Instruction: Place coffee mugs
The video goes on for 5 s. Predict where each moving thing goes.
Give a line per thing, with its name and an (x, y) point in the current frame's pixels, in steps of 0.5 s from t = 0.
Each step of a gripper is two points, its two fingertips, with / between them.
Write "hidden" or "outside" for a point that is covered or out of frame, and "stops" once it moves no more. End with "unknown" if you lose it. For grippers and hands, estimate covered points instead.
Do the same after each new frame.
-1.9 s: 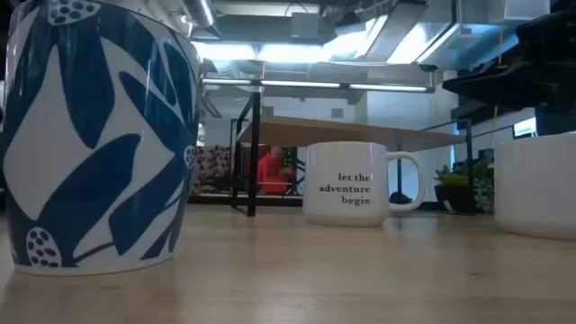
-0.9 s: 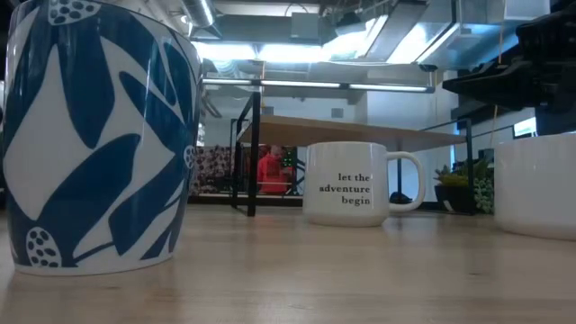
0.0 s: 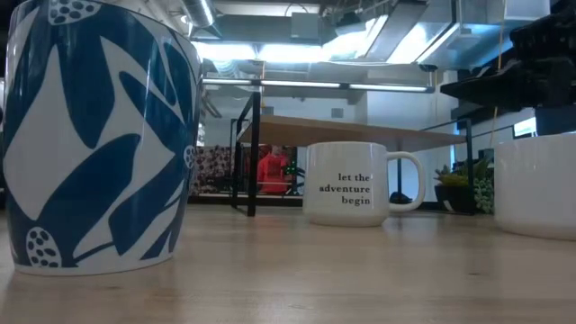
white ceramic mug: (554, 186) (554, 186) (554, 186) (554, 186) (554, 186) (554, 186) (554, 186) (554, 186) (561, 182) (528, 99) (465, 63)
robot's left gripper: (144, 66)/(134, 50) (150, 65)/(145, 47) (148, 44)/(142, 23) outside outside outside outside stops
robot's right gripper: (448, 92)/(441, 93) (447, 86)/(440, 92) (461, 30)/(448, 48) outside (574, 24)/(549, 51) (540, 80)/(514, 97) (549, 93)/(520, 109) (535, 141)/(508, 148) (540, 184)/(527, 186) (507, 121)/(507, 121) (403, 49)/(403, 49)

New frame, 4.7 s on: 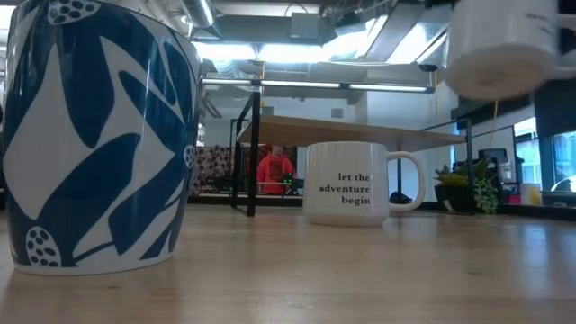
white ceramic mug: (504, 45) (439, 75) (399, 100) (397, 111) (396, 112) (394, 115) stops
robot's left gripper: outside outside outside outside outside outside outside outside (134, 20)/outside (111, 105)/(106, 97) (122, 128)/(114, 124)
robot's right gripper: (469, 64)/(469, 64) (387, 65)/(387, 65) (385, 106)/(385, 106) (380, 111)/(380, 111) (374, 116)/(374, 116) (374, 122)/(372, 122) (380, 122)/(362, 120) (378, 84)/(360, 78) (321, 11)/(306, 6) outside outside

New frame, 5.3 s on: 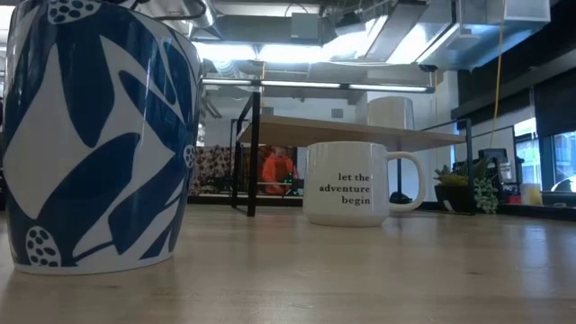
gray mug: hidden hidden hidden (182, 47) (199, 32) (215, 20) (220, 17) (225, 15) (253, 16) (280, 17) (305, 28)
robot's left gripper: (128, 132)/(122, 127) (129, 155)/(123, 155) (126, 165)/(126, 165) (171, 51)/(170, 50) outside (200, 2)/(199, 1) outside outside outside outside outside
robot's right gripper: outside (327, 3)/(310, 0) (327, 2)/(310, 1) outside outside outside outside/(241, 2) outside (247, 6)/(247, 7) (271, 11)/(271, 12) (327, 4)/(327, 5)

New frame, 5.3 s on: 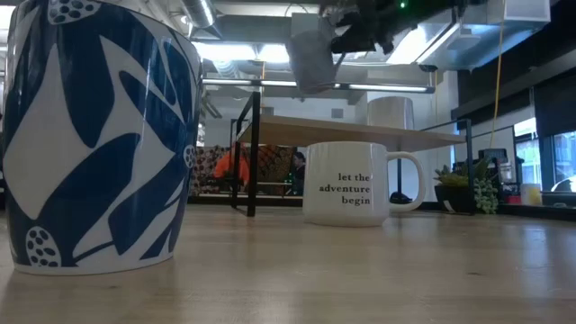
gray mug: (314, 61) (329, 95) (331, 103) stops
robot's right gripper: (332, 49)/(333, 50) (345, 84)/(346, 84) (348, 95)/(349, 95) (345, 102)/(347, 103) (341, 94)/(349, 98) (352, 81)/(357, 85) (353, 91)/(353, 91) (349, 99)/(349, 99) (354, 104)/(354, 104) (361, 108)/(361, 108) (362, 101)/(362, 101)

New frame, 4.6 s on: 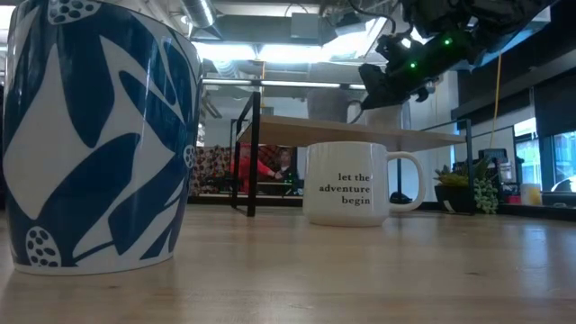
blue and white floral mug: (101, 135) (101, 135) (101, 135) (101, 135) (101, 135) (101, 135) (101, 135) (101, 135) (101, 135) (103, 135) (104, 99)
robot's left gripper: outside outside outside outside outside outside (149, 43)/(113, 15) (136, 84)/(94, 60) (148, 112)/(103, 89) (151, 129)/(107, 109) (169, 119)/(158, 112)
robot's right gripper: (362, 107)/(362, 107) (362, 102)/(362, 102) (351, 55)/(351, 55) (476, 84)/(462, 94) outside outside outside outside outside outside outside

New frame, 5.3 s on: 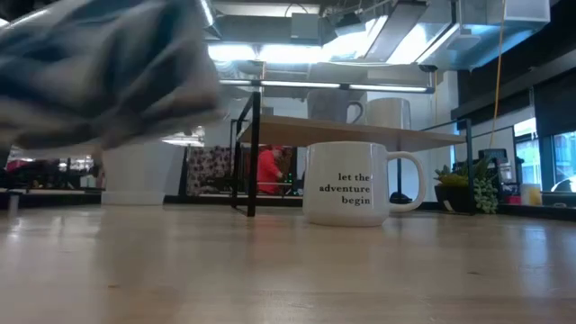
blue and white floral mug: (104, 72) (216, 183) (221, 185) (220, 185) (220, 185) (220, 185) (219, 185) (214, 184) (218, 177) (227, 148) (306, 47)
robot's left gripper: (206, 98)/(203, 95) (219, 98)/(219, 98) (216, 119)/(213, 116) (210, 130)/(207, 124) (201, 140)/(197, 134) (171, 165)/(164, 160) (167, 168)/(160, 162) (165, 190)/(159, 187) (174, 188)/(169, 185) (165, 191)/(160, 184) (155, 189)/(149, 177)
robot's right gripper: outside outside outside (264, 58)/(272, 68) (262, 108)/(270, 115) (253, 140)/(266, 144) (245, 159)/(258, 162) (236, 160)/(249, 166) (231, 163)/(236, 167) (219, 140)/(220, 141) (323, 41)/(322, 41)

